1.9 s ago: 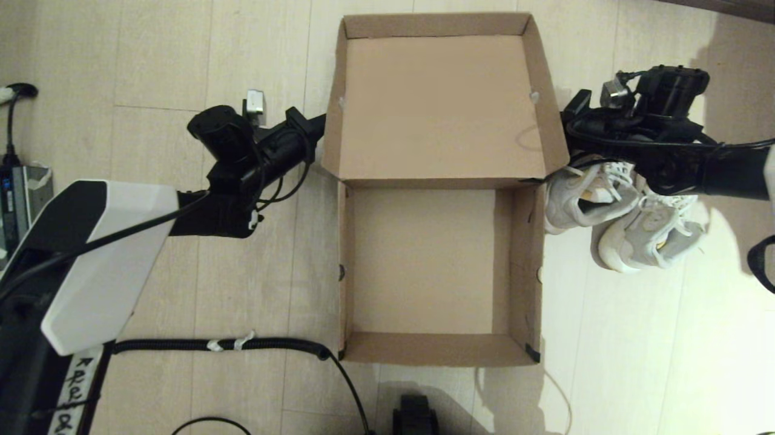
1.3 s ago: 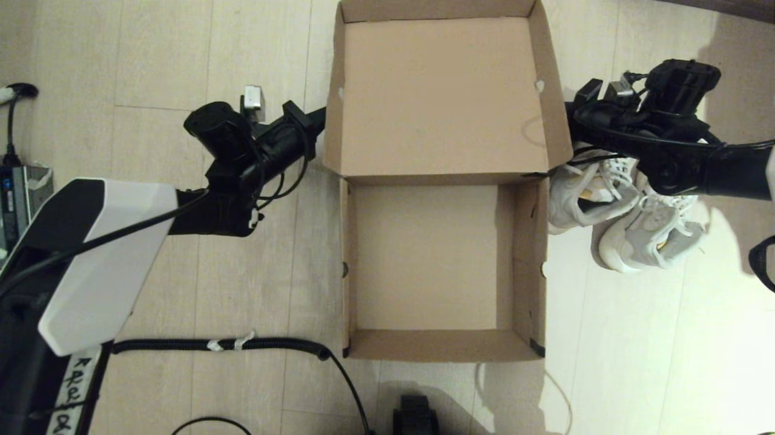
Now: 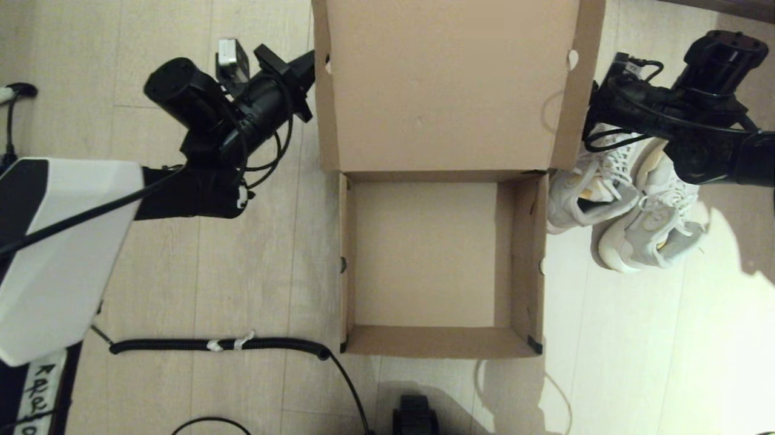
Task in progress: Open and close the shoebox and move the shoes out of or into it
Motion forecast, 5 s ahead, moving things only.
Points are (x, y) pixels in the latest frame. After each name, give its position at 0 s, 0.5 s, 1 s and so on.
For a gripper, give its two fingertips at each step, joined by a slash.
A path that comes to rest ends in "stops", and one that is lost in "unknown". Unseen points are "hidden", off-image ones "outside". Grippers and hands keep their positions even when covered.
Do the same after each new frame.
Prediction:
brown cardboard shoebox: (451, 167) (452, 167) (453, 167) (455, 165) (457, 163) (459, 161) (466, 162) (474, 175) (484, 214) (490, 257) (457, 270)
robot's left gripper: (331, 60)/(330, 59) (332, 46)/(332, 44) (328, 31)/(327, 29) (324, 27)/(323, 25) (327, 38)/(326, 36) outside outside outside outside outside (480, 122)/(478, 114)
robot's right gripper: (543, 82)/(542, 84) (546, 81)/(545, 83) (550, 74)/(548, 76) (556, 65)/(555, 68) (566, 51)/(565, 54) (584, 43)/(582, 46) (618, 23)/(616, 27) (655, 11)/(653, 16) (734, 24)/(731, 29) (763, 104)/(760, 108) (708, 233)/(707, 235)

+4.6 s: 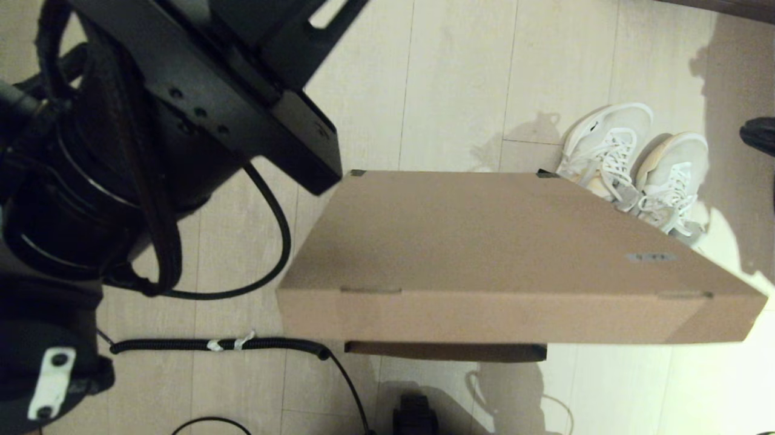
brown cardboard shoebox: (490, 266) (452, 271) (452, 271) (452, 271) (452, 271) (451, 271) (442, 263) (440, 235) stops
robot's left gripper: outside (474, 143)/(473, 136) (446, 284)/(447, 285) (342, 263)/(344, 264) (301, 274)/(303, 274) (322, 279)/(324, 279) (332, 255)/(333, 256) (321, 214)/(323, 214) (315, 187)/(317, 187) (293, 176)/(295, 176) (281, 174)/(283, 174)
robot's right gripper: (760, 122)/(756, 126) (691, 253)/(691, 254) (655, 288)/(657, 288) (627, 288)/(629, 288) (585, 279)/(586, 279) (555, 293)/(557, 293) (528, 285)/(530, 284) (536, 248)/(537, 248) (556, 231)/(558, 230) (553, 191)/(555, 191) (577, 200)/(579, 200)

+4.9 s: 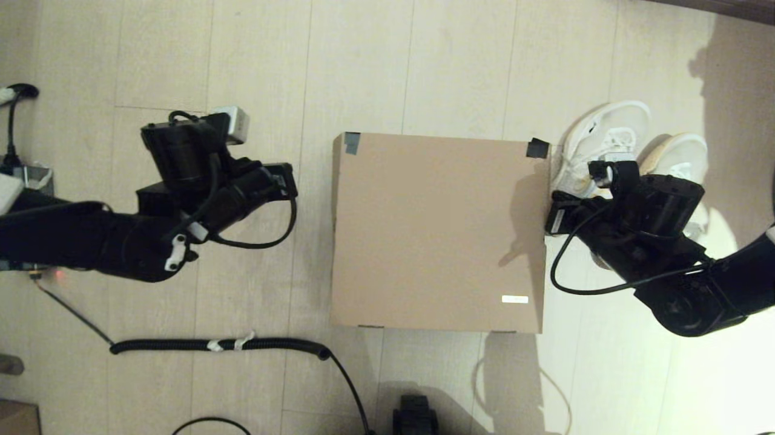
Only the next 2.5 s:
robot's left gripper: (285, 172)/(286, 172) (261, 183)/(263, 183) (154, 233)/(156, 233) (34, 407)/(37, 407) outside outside
robot's right gripper: (559, 196)/(561, 196) (612, 199)/(614, 199) (687, 273)/(689, 273) outside outside outside

